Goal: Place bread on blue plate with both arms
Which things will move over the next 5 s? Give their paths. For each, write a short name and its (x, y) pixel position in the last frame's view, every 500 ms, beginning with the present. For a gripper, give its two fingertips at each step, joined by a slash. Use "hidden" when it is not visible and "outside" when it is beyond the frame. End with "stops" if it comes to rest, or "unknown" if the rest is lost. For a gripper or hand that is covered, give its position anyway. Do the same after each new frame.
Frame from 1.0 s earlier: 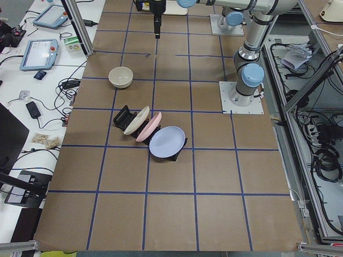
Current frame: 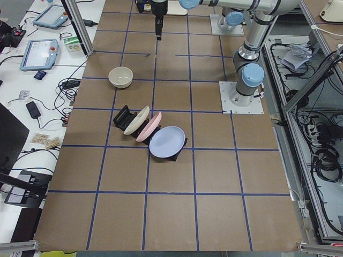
blue plate: (167, 142) (167, 142) (167, 142) (167, 142) (167, 142) (167, 142) (167, 142) (167, 142) (167, 141) (166, 130) (167, 102)
right gripper: (159, 40)/(159, 39) (168, 73)/(170, 71) (177, 107)/(181, 103) (181, 126)/(185, 122) (183, 141)/(187, 138) (184, 156)/(188, 153) (183, 156)/(186, 153) (181, 155)/(184, 153) (180, 153)/(182, 151) (177, 141)/(179, 139) (174, 113)/(176, 112)

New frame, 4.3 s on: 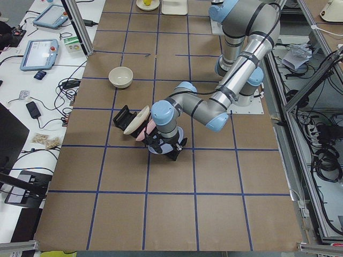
blue plate: (166, 140) (167, 112) (168, 84) (170, 57) (168, 53) (167, 52) stops
yellow ridged bread: hidden hidden hidden hidden hidden hidden (160, 19) (160, 29) (163, 38) (165, 44) (165, 47)
right gripper: (178, 150)/(180, 149) (176, 123)/(177, 121) (173, 95)/(174, 94) (170, 67)/(171, 66) (168, 63)/(169, 62) (166, 61)/(167, 60) (164, 60)/(164, 58) (162, 63)/(163, 60) (162, 55)/(162, 52) (162, 49)/(162, 46) (161, 46)/(161, 43)
left gripper: outside outside outside outside outside outside (157, 19)/(157, 17) (157, 30)/(157, 27) (159, 39)/(159, 36) (162, 46)/(162, 43) (162, 50)/(162, 46)

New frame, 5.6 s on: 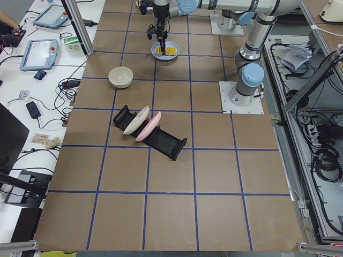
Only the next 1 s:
left gripper: (163, 54)/(163, 49) (161, 48)/(161, 44) (160, 37)/(160, 34)

